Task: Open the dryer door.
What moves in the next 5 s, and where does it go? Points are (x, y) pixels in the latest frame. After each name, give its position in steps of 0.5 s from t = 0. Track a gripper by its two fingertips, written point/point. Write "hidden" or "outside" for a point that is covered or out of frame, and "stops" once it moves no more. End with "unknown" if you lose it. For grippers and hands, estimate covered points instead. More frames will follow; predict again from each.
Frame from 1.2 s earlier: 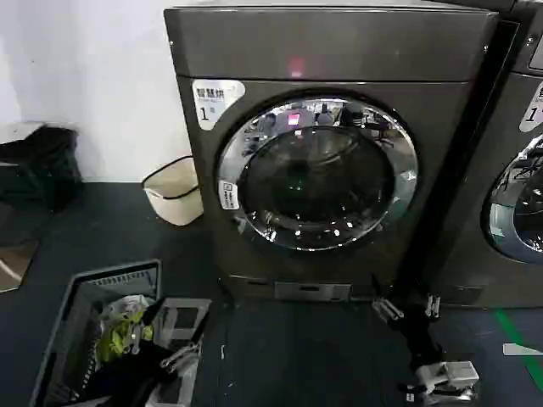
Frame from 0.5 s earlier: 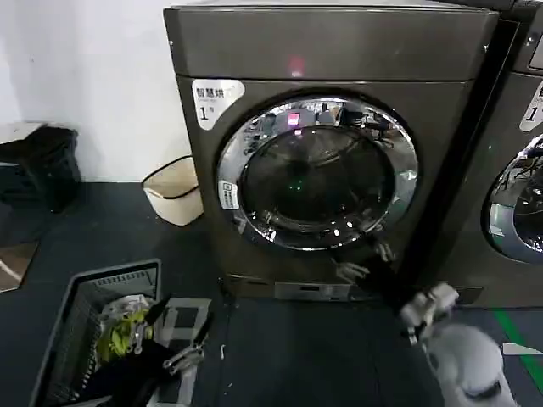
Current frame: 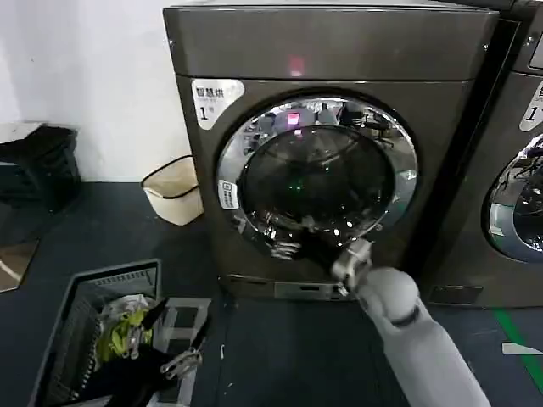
round chrome-rimmed dryer door: (317, 173) (317, 173) (317, 173) (316, 175) (315, 186) (323, 206) (336, 224) (348, 237) (359, 245) (397, 258) (446, 264)
left gripper: (165, 298)/(209, 316) (164, 296)/(208, 313) (165, 296)/(209, 313) (170, 296)/(213, 314) (165, 281)/(202, 300) (160, 258)/(190, 275) (194, 251)/(218, 268) (250, 252)/(269, 274) (290, 253)/(308, 278) (333, 253)/(353, 284) (382, 248)/(406, 281)
right gripper: (258, 241)/(285, 216) (237, 215)/(260, 192) (223, 214)/(246, 191) (212, 217)/(236, 192) (214, 251)/(235, 219) (244, 310)/(257, 268) (315, 326)/(329, 284) (405, 309)/(426, 273) outside outside outside

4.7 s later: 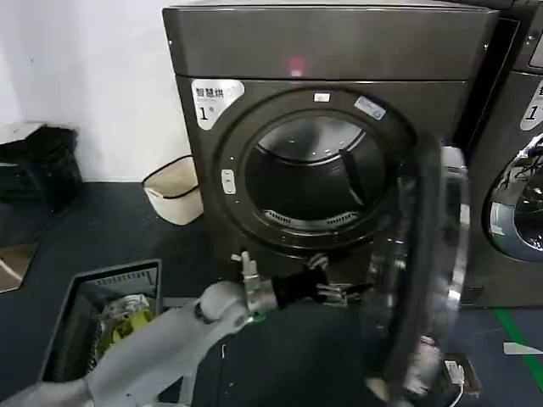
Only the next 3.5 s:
round chrome-rimmed dryer door: (419, 265) (464, 264) (509, 262) (512, 247) stops
left gripper: (352, 253)/(373, 286) (403, 245)/(428, 279) (453, 237)/(484, 271) (431, 226)/(459, 259) (331, 214)/(365, 240) (248, 246)/(266, 279) (165, 279)/(167, 318) (98, 305)/(87, 349)

